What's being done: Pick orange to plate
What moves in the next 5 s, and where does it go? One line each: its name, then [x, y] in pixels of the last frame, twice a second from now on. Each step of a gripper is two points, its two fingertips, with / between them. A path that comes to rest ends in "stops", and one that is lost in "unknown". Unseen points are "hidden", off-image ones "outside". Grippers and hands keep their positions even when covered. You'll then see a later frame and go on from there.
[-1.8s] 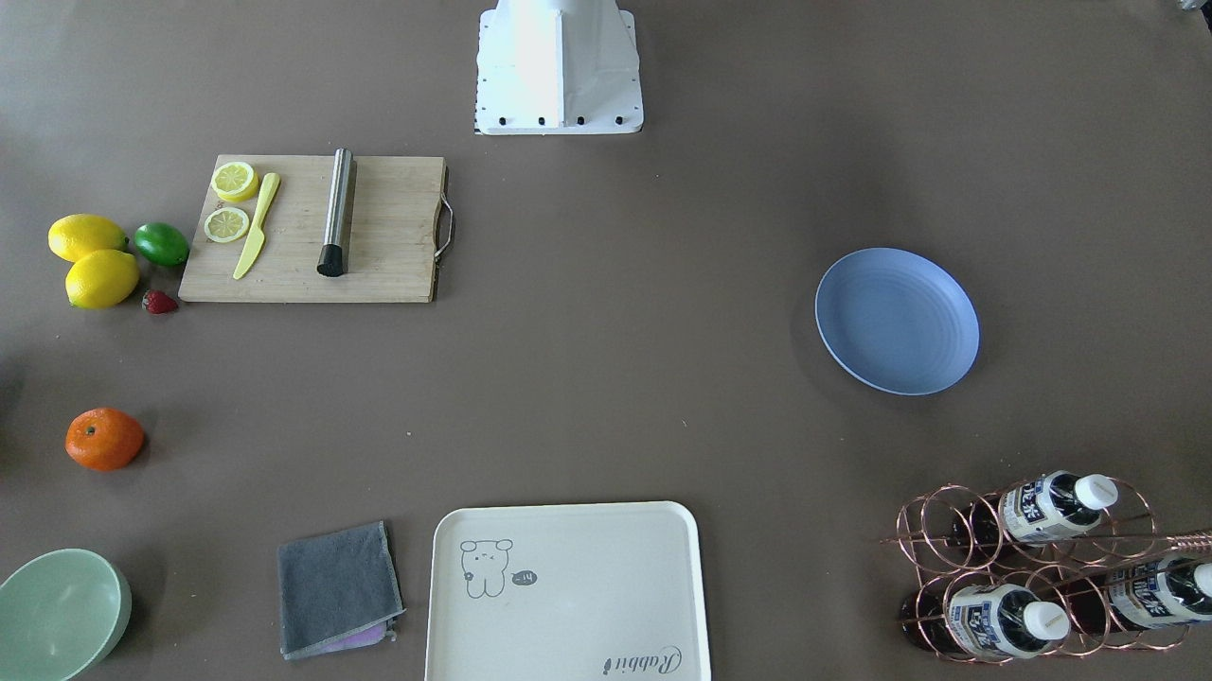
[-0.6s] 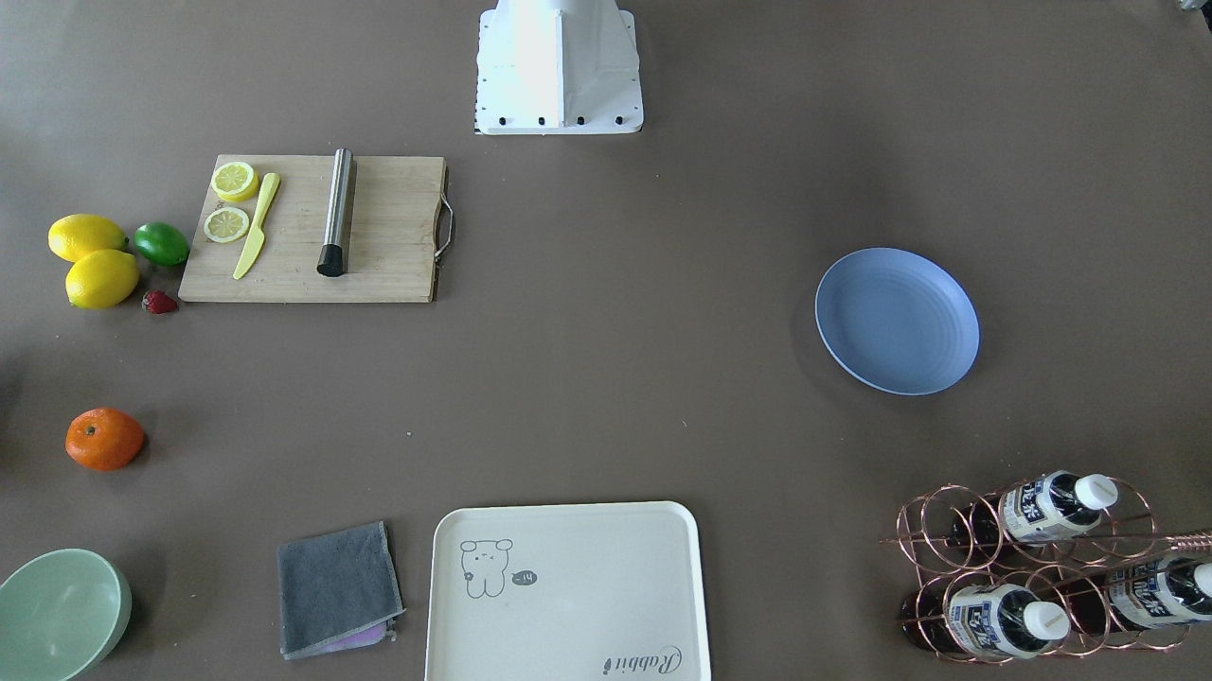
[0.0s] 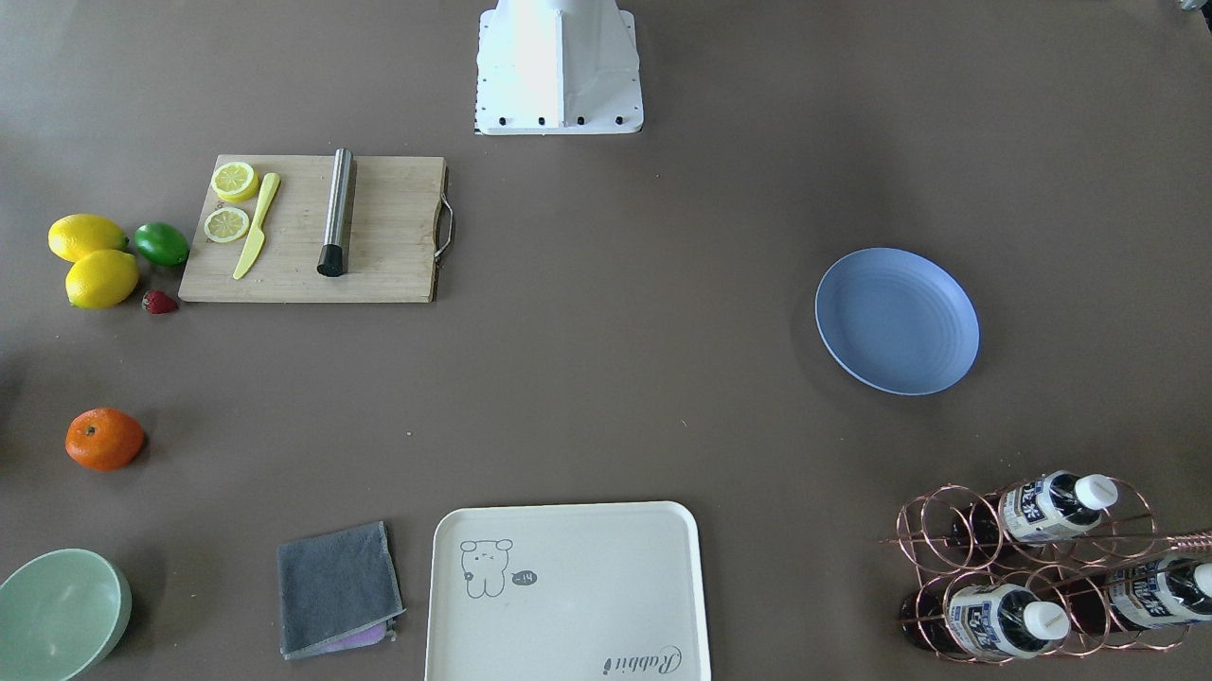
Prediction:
robot's left gripper: outside outside outside outside outside outside/[1173, 274] [1114, 293]/[1061, 285] [1018, 317]/[968, 313] [976, 324]/[933, 320] [968, 321]/[935, 318] [944, 313]/[942, 312]

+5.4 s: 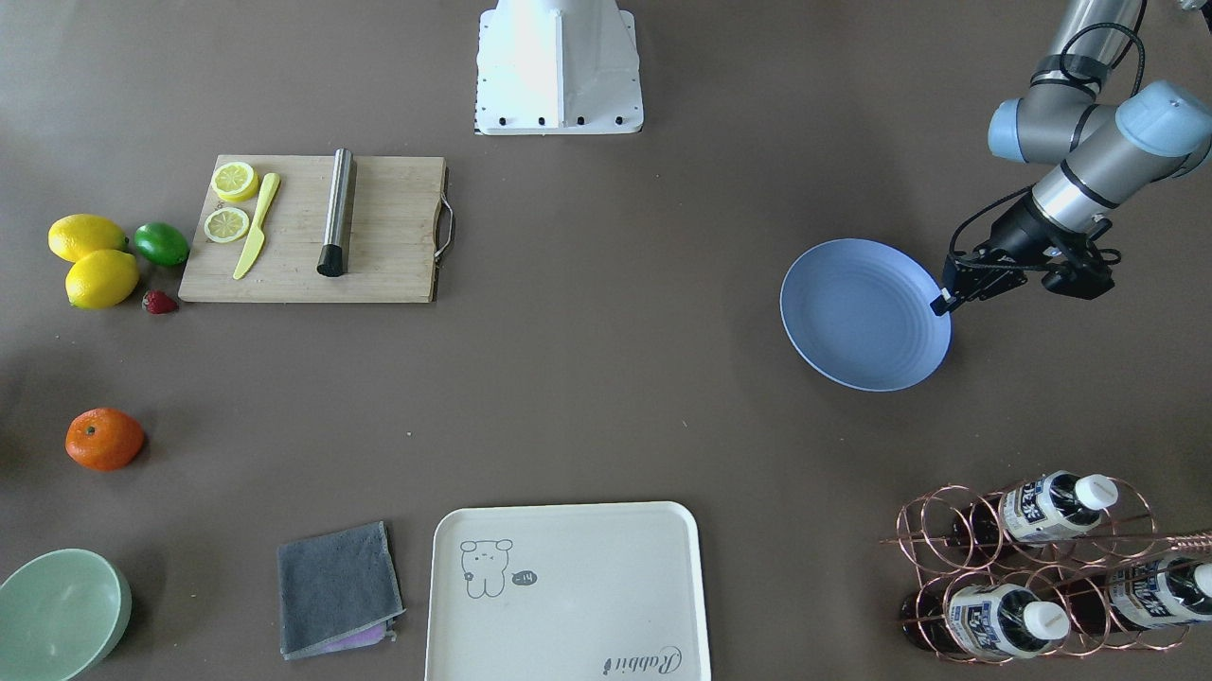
blue plate: [865, 314] [773, 314] [681, 314] [616, 310] [584, 301] [552, 292] [530, 286] stops
orange: [104, 439] [104, 439] [104, 439] [104, 439] [104, 439] [104, 439] [104, 439] [108, 440] [150, 414] [242, 371] [369, 326]
robot's left gripper: [938, 312]/[936, 312] [896, 311]/[895, 311] [790, 303]/[788, 303] [660, 276]/[658, 276] [623, 272]/[621, 272] [613, 273]/[611, 273] [606, 263]/[602, 263] [634, 261]/[585, 264] [664, 277]/[602, 276] [807, 336]/[735, 330] [963, 373]/[880, 362]
robot's right gripper: outside outside [58, 393]/outside [96, 429]/[16, 431] [117, 436]/[38, 438] [136, 436]/[58, 439] [142, 434]/[65, 437] [145, 435]/[71, 438] [159, 429]/[98, 434] [315, 348]/[256, 350] [460, 302]/[405, 303]

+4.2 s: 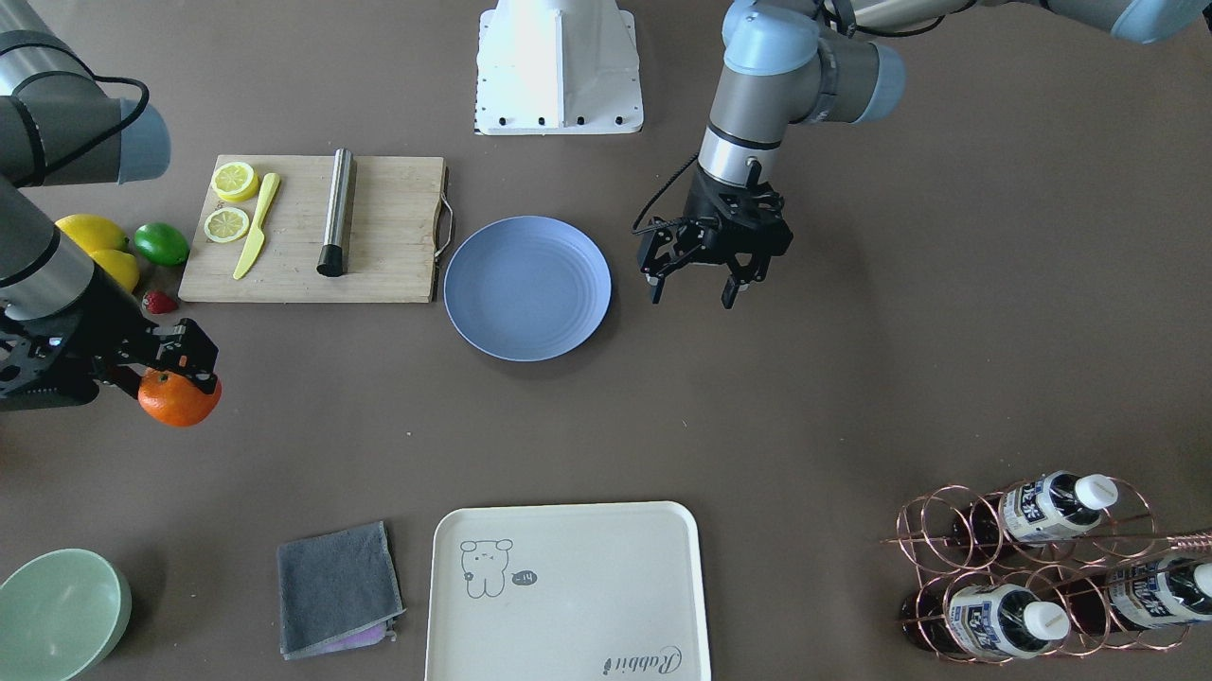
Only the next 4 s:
orange: [178, 393] [305, 349] [432, 304] [509, 283] [519, 286] stops
robot's left gripper: [722, 305]/[655, 301] [892, 358]/[815, 350] [999, 383]/[915, 374] [1040, 387]/[957, 384] [1053, 385]/[971, 382] [1131, 360]/[1047, 352] outside/[1168, 298] outside outside
robot's right gripper: [212, 390]/[150, 394] [406, 323]/[349, 324] [496, 285]/[443, 287] [537, 281]/[488, 283] [563, 284]/[499, 285] [540, 273]/[471, 272] [314, 295]/[229, 296] outside outside

